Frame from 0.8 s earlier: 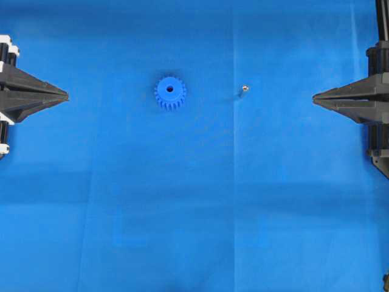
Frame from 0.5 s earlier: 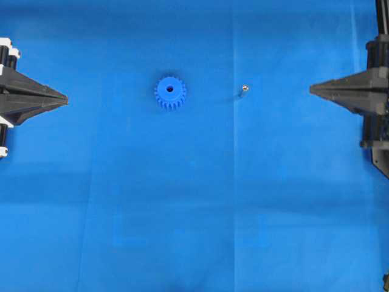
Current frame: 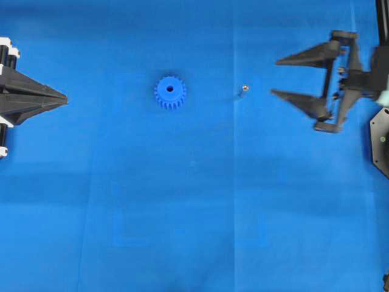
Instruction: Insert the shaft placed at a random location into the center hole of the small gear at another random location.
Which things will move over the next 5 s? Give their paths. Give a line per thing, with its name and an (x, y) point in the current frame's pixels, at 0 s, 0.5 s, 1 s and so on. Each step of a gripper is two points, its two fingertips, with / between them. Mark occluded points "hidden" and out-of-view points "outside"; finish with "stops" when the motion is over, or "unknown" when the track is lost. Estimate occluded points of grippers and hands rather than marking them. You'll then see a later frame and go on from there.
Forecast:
small metal shaft: (244, 91) (244, 91) (244, 91) (243, 88) (243, 84) (243, 81) (204, 78) (166, 76) (167, 79) (168, 82) (170, 85)
robot's right gripper: (273, 91)/(279, 59) (241, 96)/(251, 66) (237, 96)/(246, 73) (240, 87)/(242, 84) (245, 80)/(246, 77) (239, 77)/(241, 74) (183, 72)/(184, 69) (159, 72)/(161, 69) (161, 78)/(162, 75) (161, 78)/(162, 75) (164, 83)/(165, 80)

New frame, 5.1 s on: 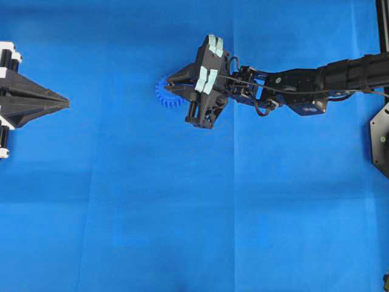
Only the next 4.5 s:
robot's left gripper: (61, 102)/(60, 106) (61, 102)/(60, 106) (61, 102)/(60, 107) (54, 100)/(53, 104) stops
robot's right gripper: (164, 83)/(165, 80) (163, 86)/(165, 83) (158, 102)/(169, 72) (158, 87)/(168, 52) (164, 83)/(175, 47) (200, 92)/(209, 55) (240, 94)/(248, 55) stops

